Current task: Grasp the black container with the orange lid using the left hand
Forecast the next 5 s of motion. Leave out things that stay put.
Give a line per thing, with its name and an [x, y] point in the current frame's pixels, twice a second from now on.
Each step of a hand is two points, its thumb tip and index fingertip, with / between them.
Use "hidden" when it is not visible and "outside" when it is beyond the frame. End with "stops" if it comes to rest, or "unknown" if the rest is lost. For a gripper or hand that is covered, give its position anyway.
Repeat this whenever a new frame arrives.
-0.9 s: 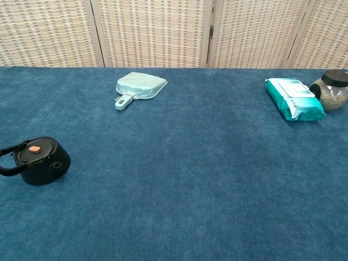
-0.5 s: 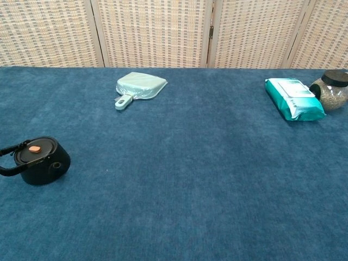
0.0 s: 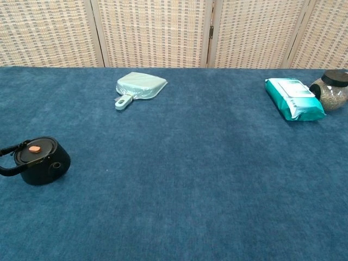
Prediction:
left robot hand: outside outside [0, 167]/[24, 118] [0, 171]/[23, 133] [0, 175]/[15, 149] [0, 182]/[13, 159] [0, 188]/[14, 164] [1, 192]/[14, 168] [2, 197]/[11, 174] [6, 202]/[9, 183] [11, 207]/[7, 191]

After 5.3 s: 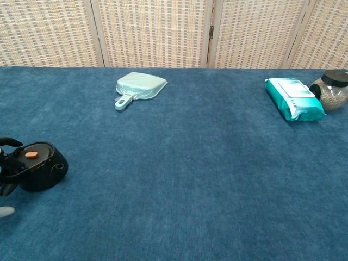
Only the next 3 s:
black kettle with orange lid knob: [39, 166] [40, 167] [35, 171] [23, 168] [12, 152] [7, 143] [4, 142]
left robot hand: [14, 210]/[4, 195] [20, 206]/[0, 185] [32, 175]/[0, 156] [28, 142]/[0, 129] [16, 114]/[0, 105] [8, 106]/[0, 96] [5, 110]/[0, 99]

